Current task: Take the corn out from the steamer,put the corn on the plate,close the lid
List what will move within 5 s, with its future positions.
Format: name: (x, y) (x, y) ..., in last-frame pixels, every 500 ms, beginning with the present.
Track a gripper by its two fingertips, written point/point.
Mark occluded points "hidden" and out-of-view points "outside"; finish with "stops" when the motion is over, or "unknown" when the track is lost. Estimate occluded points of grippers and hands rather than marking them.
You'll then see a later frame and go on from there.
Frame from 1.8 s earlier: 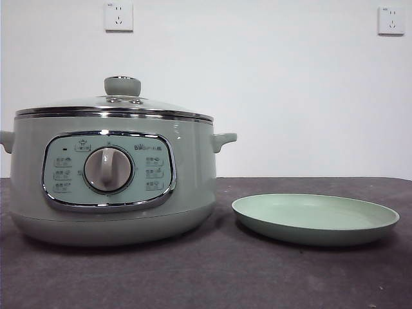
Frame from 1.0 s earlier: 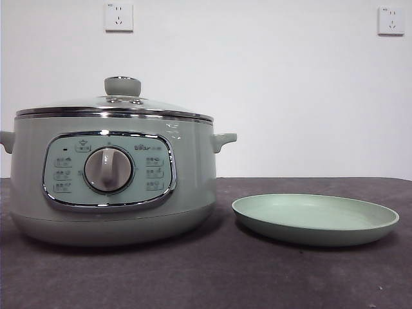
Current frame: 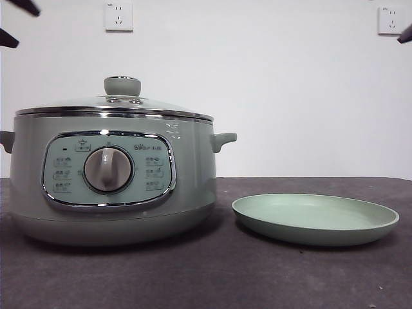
glass lid with knob: (115, 106) (115, 106) (115, 106) (115, 105) (92, 65) hidden hidden hidden hidden (23, 2) (39, 7)
yellow corn cob: hidden hidden hidden hidden hidden hidden hidden hidden hidden (154, 57) (223, 23)
left gripper: (17, 45)/(39, 14) (55, 50)/(91, 23) (86, 73)/(128, 56) (104, 95)/(142, 89) (82, 47)/(112, 45) outside outside outside outside outside outside
right gripper: (370, 0)/(398, 41) (377, 0)/(402, 46) (382, 0)/(405, 49) (380, 0)/(403, 49) (313, 0)/(347, 51) (189, 19)/(237, 62) (119, 79)/(166, 98) (103, 137)/(148, 144) (109, 172)/(143, 177) (127, 109)/(148, 103) (206, 26)/(228, 21)

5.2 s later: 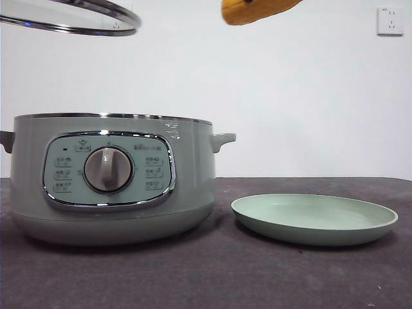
glass lid with knob: (49, 10) (57, 16) (58, 15) (58, 15) (65, 14) (77, 33) (101, 86) (111, 101) (113, 102) stops
yellow corn cob: (264, 3) (308, 49) (313, 145) (322, 202) (329, 210) stops
left gripper: outside outside outside outside outside (64, 5)/(95, 3) (94, 65)/(127, 62) (104, 88)/(136, 85) (106, 89)/(138, 86) (103, 80)/(137, 74) (100, 59)/(136, 49)
right gripper: (248, 2)/(269, 0) (289, 60)/(310, 45) (293, 156)/(315, 142) (302, 210)/(324, 197) (305, 210)/(343, 201) (291, 172)/(347, 170) (303, 99)/(361, 104) (307, 95)/(366, 100) (307, 95)/(366, 100) (307, 90)/(366, 96) (320, 57)/(369, 64)

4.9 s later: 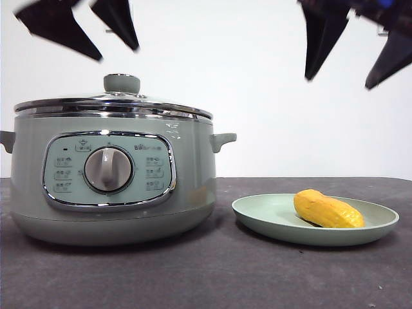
right gripper: (308, 80)/(368, 88) (350, 0)/(371, 7) (354, 0)/(377, 32) (354, 0)/(378, 38) (354, 0)/(378, 38) (354, 0)/(378, 38) (354, 0)/(378, 38) (354, 0)/(378, 38) (354, 0)/(378, 38) (363, 0)/(386, 42) outside

